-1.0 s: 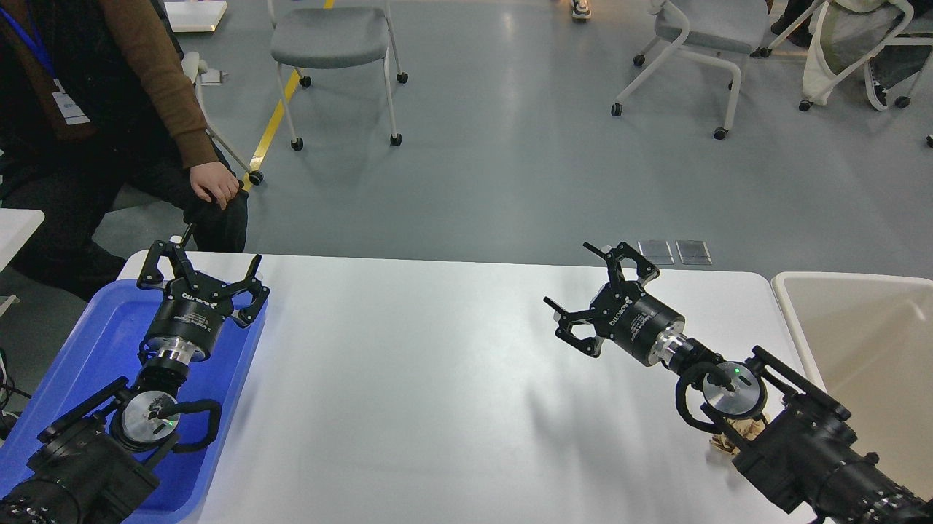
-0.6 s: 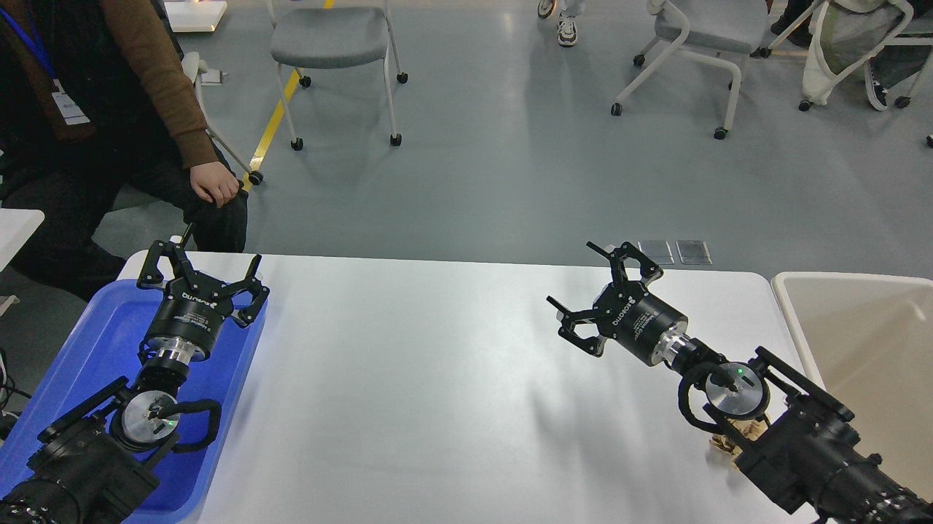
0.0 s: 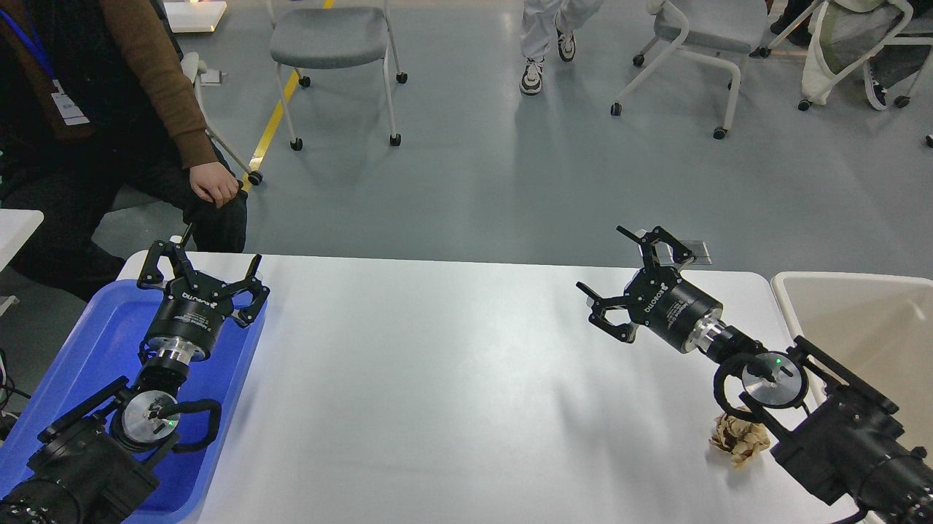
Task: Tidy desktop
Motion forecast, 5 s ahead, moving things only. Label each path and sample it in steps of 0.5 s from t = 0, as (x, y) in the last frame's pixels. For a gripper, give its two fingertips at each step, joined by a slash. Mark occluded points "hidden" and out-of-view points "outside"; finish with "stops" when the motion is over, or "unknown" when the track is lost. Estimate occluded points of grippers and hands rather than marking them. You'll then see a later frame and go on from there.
crumpled brown paper ball: (741, 435) (741, 435) (741, 435) (741, 435) (741, 435) (739, 435) (733, 432) (731, 423) (764, 376) hidden hidden
robot's right gripper: (626, 225)/(588, 274) (660, 199)/(643, 260) (716, 268)/(753, 304) (739, 353)/(795, 362) (706, 397)/(759, 403) (696, 417)/(749, 422) (697, 423)/(733, 426) (715, 415)/(715, 415) (750, 359)/(750, 359) (849, 249)/(849, 249) outside

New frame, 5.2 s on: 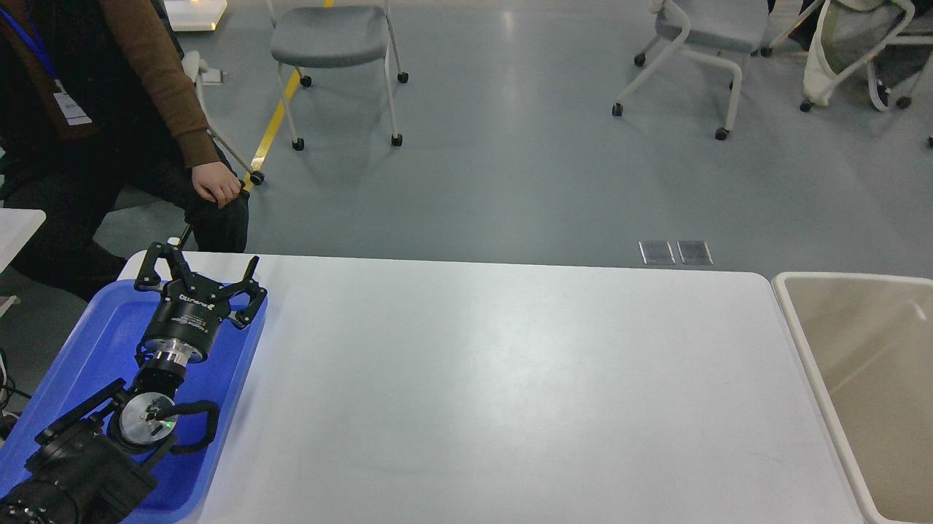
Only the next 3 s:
crumpled brown paper ball: hidden (924, 362) (902, 405) (892, 400) hidden hidden hidden
robot's right gripper: outside outside outside/(925, 422) outside/(911, 424) (926, 317)/(896, 368) (870, 173)/(815, 221) (729, 97)/(673, 150)

